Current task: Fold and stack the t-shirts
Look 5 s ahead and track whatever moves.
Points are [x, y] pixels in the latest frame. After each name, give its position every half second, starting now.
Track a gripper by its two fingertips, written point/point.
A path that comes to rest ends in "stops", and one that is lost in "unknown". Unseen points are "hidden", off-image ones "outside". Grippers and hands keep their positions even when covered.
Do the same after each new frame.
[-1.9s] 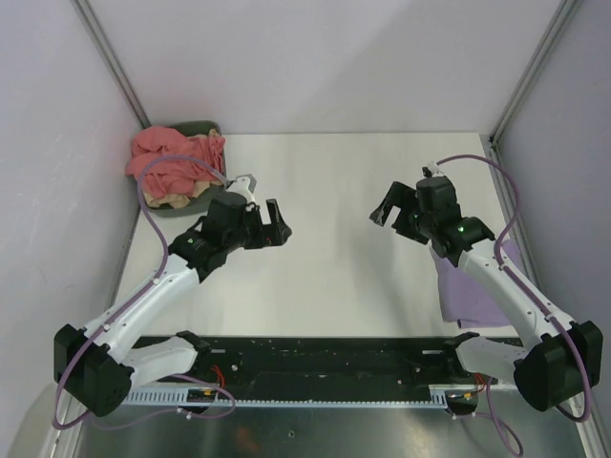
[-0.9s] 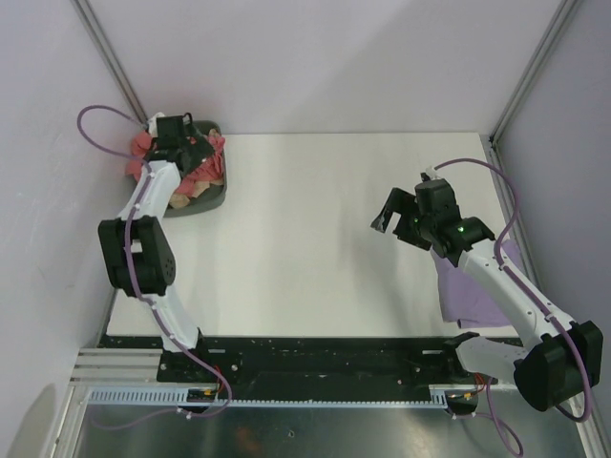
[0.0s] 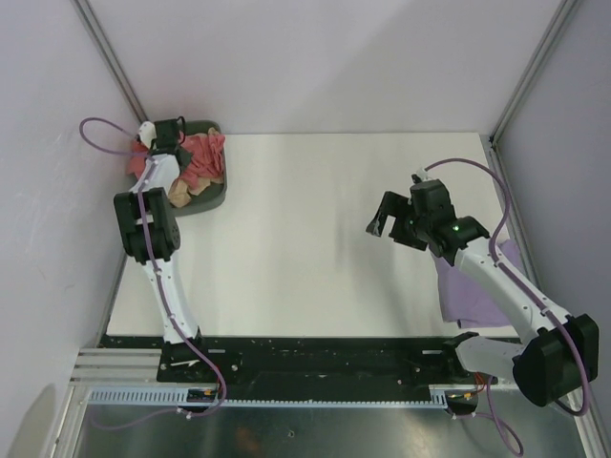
red t-shirt: [179, 159] [185, 151] [212, 129] [304, 216] [329, 243] [329, 243] [331, 237] [337, 229] [344, 234] [348, 236] [348, 237]
robot's left gripper: [183, 164]/[183, 163] [176, 140]/[176, 140] [200, 105]/[200, 105] [292, 175]/[309, 173] [263, 239]/[284, 232] [262, 263]/[281, 255] [261, 267]/[280, 259] [271, 275]/[289, 269] [299, 272]/[315, 269] [298, 270]/[313, 266] [305, 263]/[306, 262]
robot's right gripper: [368, 229]/[397, 238] [365, 231]/[394, 239] [365, 231]/[393, 239] [374, 221]/[403, 232] [348, 250]/[378, 253] [323, 271]/[349, 267] [310, 282]/[329, 275] [336, 239]/[336, 239] [389, 188]/[389, 188] [400, 207]/[400, 207] [397, 225]/[397, 225]

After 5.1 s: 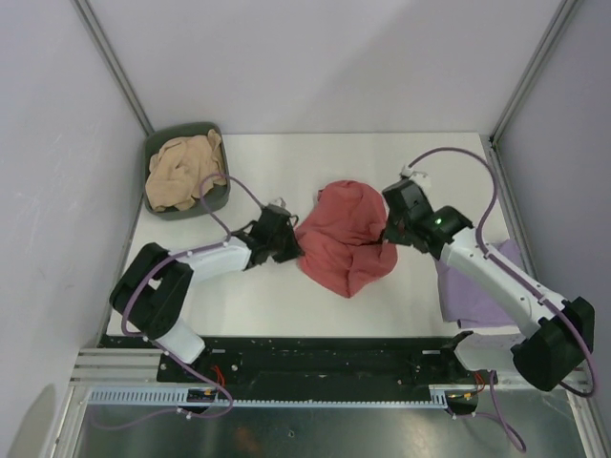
red t-shirt: [347, 238] [296, 232] [296, 232] [296, 232] [296, 232] [296, 232] [296, 232] [297, 232] [298, 232] [296, 233] [291, 239]
robot's left gripper: [301, 252]/[301, 252] [264, 201]/[283, 192] [268, 236]/[282, 232] [280, 248]/[293, 246] [282, 251]/[289, 250] [246, 248]/[246, 248] [273, 248]/[283, 246] [284, 250]/[295, 249] [279, 249]/[279, 249] [242, 237]/[242, 237] [220, 254]/[220, 254]
robot's right gripper: [390, 234]/[390, 234] [311, 272]/[333, 269] [343, 236]/[365, 237] [344, 236]/[364, 237] [346, 239]/[366, 240] [348, 228]/[367, 231] [342, 226]/[362, 229] [345, 242]/[354, 243] [349, 247]/[350, 247] [349, 243]/[350, 243] [341, 258]/[342, 258]

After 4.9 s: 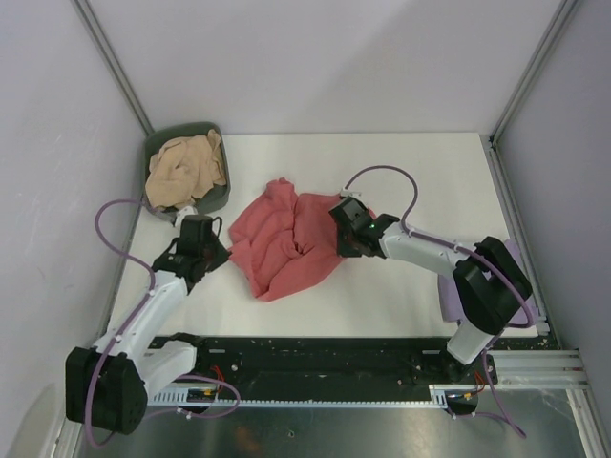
red t-shirt: [291, 238] [289, 246] [290, 246] [290, 247] [296, 230] [311, 186] [312, 167] [327, 108] [333, 162] [336, 201] [337, 201]
robot's left gripper: [224, 253]/[224, 253] [210, 259]/[210, 259] [207, 260]/[207, 260] [207, 260]/[207, 260] [206, 244]/[206, 244] [178, 153]/[178, 153] [200, 67]/[200, 67] [185, 41]/[185, 41] [226, 245]/[226, 245] [219, 238]/[219, 238] [240, 215]/[240, 215]
robot's right gripper: [342, 252]/[343, 252] [345, 241]/[363, 242] [354, 224]/[371, 225] [356, 245]/[374, 245] [369, 230]/[369, 230] [415, 129]/[415, 129] [425, 104]/[425, 104] [442, 63]/[442, 63] [385, 244]/[406, 253] [389, 234]/[411, 243] [395, 232]/[416, 241]

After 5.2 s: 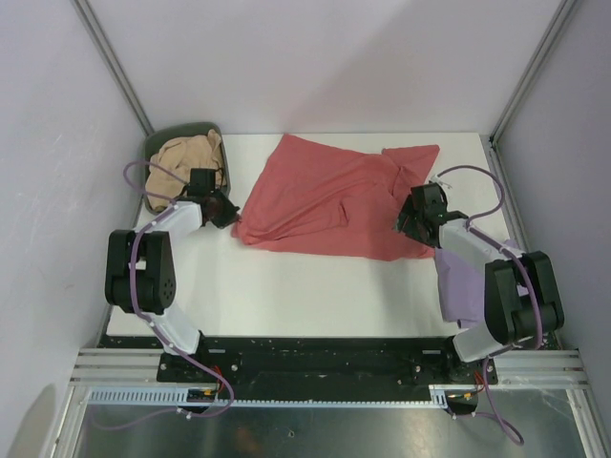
red t-shirt: [338, 201] [337, 201] [337, 202] [334, 205] [330, 211] [326, 216] [319, 230] [313, 242] stops
robot's left gripper: [238, 218]/[238, 218] [230, 226]/[230, 226] [224, 230]/[224, 230] [212, 238]/[212, 238] [205, 246]/[205, 246] [198, 252]/[198, 252] [189, 262]/[189, 262] [177, 282]/[177, 281] [188, 229]/[207, 215] [246, 188]/[263, 181] [218, 192]/[233, 183]
robot's right gripper: [399, 228]/[420, 237] [397, 212]/[415, 219] [406, 218]/[407, 218] [402, 218]/[402, 218] [407, 295]/[407, 295] [407, 291]/[407, 291] [392, 316]/[392, 316] [392, 333]/[392, 333] [384, 277]/[401, 286] [382, 246]/[397, 255] [387, 243]/[401, 252]

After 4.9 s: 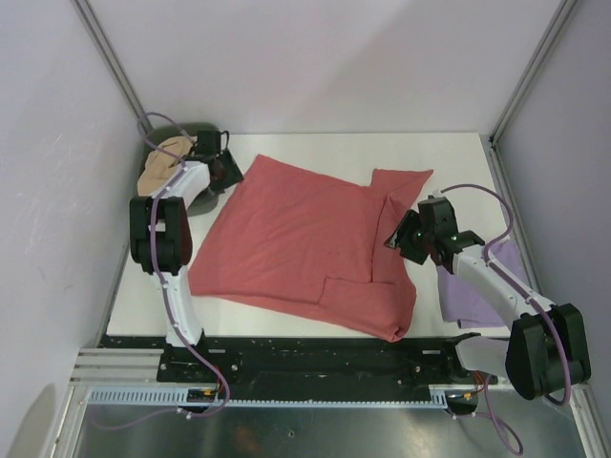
red t-shirt: [311, 245] [311, 245] [311, 245] [307, 244] stops
robot's left gripper: [224, 190]/[240, 182] [225, 194]/[240, 186] [269, 184]/[282, 179] [254, 181]/[265, 173] [236, 182]/[246, 173] [235, 182]/[246, 174] [235, 183]/[246, 174] [235, 183]/[245, 174] [234, 183]/[245, 174] [235, 183]/[246, 174] [260, 182]/[275, 174]
robot's right gripper: [386, 244]/[400, 252] [389, 239]/[402, 247] [388, 236]/[402, 244] [390, 230]/[404, 238] [384, 220]/[396, 226] [386, 222]/[388, 223] [381, 221]/[382, 221] [402, 228]/[402, 228] [416, 241]/[416, 242] [423, 246]/[426, 248] [414, 227]/[419, 230]

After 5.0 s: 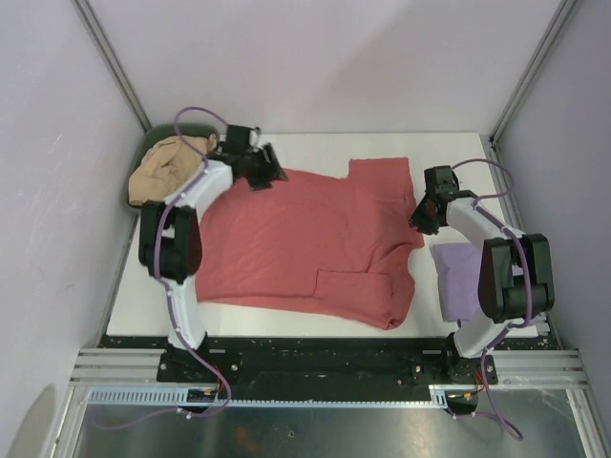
robot's left gripper: [272, 186]/[287, 180] [359, 273]/[371, 278] [383, 300]/[393, 307] [378, 315]/[385, 321] [376, 320]/[385, 327] [325, 252]/[339, 253] [226, 258]/[240, 248] [201, 277]/[215, 263] [194, 280]/[208, 265] [190, 284]/[204, 269] [191, 290]/[203, 274]
robot's right gripper: [413, 226]/[418, 229] [414, 229]/[417, 231] [414, 230]/[416, 232] [417, 230]/[419, 232] [424, 229]/[428, 233] [391, 245]/[397, 248] [385, 291]/[396, 295] [384, 291]/[395, 295] [387, 291]/[394, 293] [389, 291]/[391, 292] [389, 290]/[389, 291]

